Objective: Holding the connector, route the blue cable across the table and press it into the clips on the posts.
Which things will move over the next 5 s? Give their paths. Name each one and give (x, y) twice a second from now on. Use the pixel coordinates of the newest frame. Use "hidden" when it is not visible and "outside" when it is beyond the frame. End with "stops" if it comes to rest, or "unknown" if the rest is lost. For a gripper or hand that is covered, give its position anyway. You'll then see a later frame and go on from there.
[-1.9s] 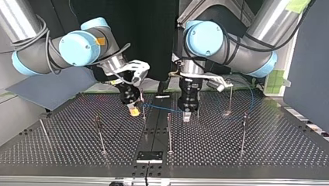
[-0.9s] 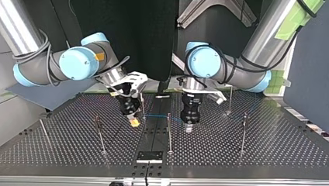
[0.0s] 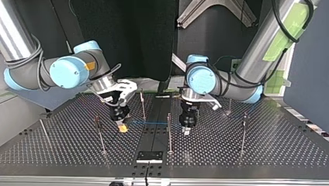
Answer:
blue cable with connector: (203, 117) (202, 113) (201, 108) (199, 105) (198, 104) (198, 104) (198, 105) stops
robot's left gripper: (186, 133) (187, 125) (181, 110) (170, 104) (153, 101) (154, 109) (149, 122) (149, 126) (147, 134) stops
robot's right gripper: (127, 124) (127, 124) (123, 124) (118, 125) stops

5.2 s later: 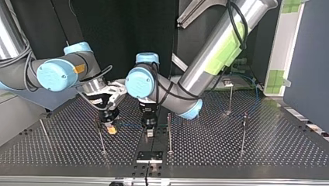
blue cable with connector: (197, 107) (197, 106) (196, 105) (196, 104) (194, 102) (190, 101) (184, 100) (181, 99) (178, 102) (176, 105) (174, 107)
robot's left gripper: (151, 134) (152, 130) (153, 123) (151, 116) (153, 107) (155, 99) (158, 88) (158, 78) (154, 84) (153, 93) (156, 104)
robot's right gripper: (116, 126) (116, 125) (120, 120) (118, 114) (119, 101) (121, 94) (121, 87) (125, 83) (121, 86) (119, 88) (116, 93)

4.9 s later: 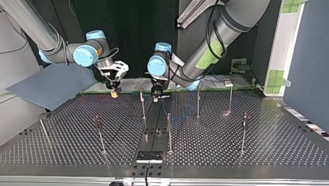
blue cable with connector: (174, 107) (173, 109) (172, 109) (172, 108) (169, 107) (167, 106) (165, 106) stops
robot's left gripper: (156, 101) (158, 108) (159, 104) (157, 96) (145, 87) (130, 81) (131, 81) (125, 84) (124, 93) (125, 100) (124, 99)
robot's right gripper: (117, 92) (112, 96) (112, 96) (111, 96) (105, 96) (99, 96) stops

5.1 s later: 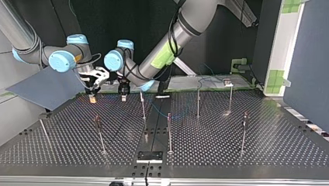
blue cable with connector: (164, 107) (163, 107) (161, 107) (159, 107) (157, 107) (156, 108) stops
robot's left gripper: (124, 99) (125, 99) (124, 102) (120, 103) (116, 120) (120, 123) (121, 129) (120, 133) (121, 127) (114, 111) (113, 113)
robot's right gripper: (97, 97) (94, 100) (86, 106) (79, 109) (78, 113) (74, 120) (72, 124) (68, 125) (66, 126) (64, 127) (66, 126)

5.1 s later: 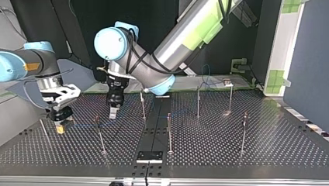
robot's left gripper: (113, 114) (120, 117) (139, 108) (146, 96) (150, 88) (154, 80) (160, 73) (165, 65) (172, 57) (179, 47) (180, 46)
robot's right gripper: (67, 126) (70, 125) (71, 124) (72, 124) (72, 124) (73, 124) (74, 124) (72, 123) stops

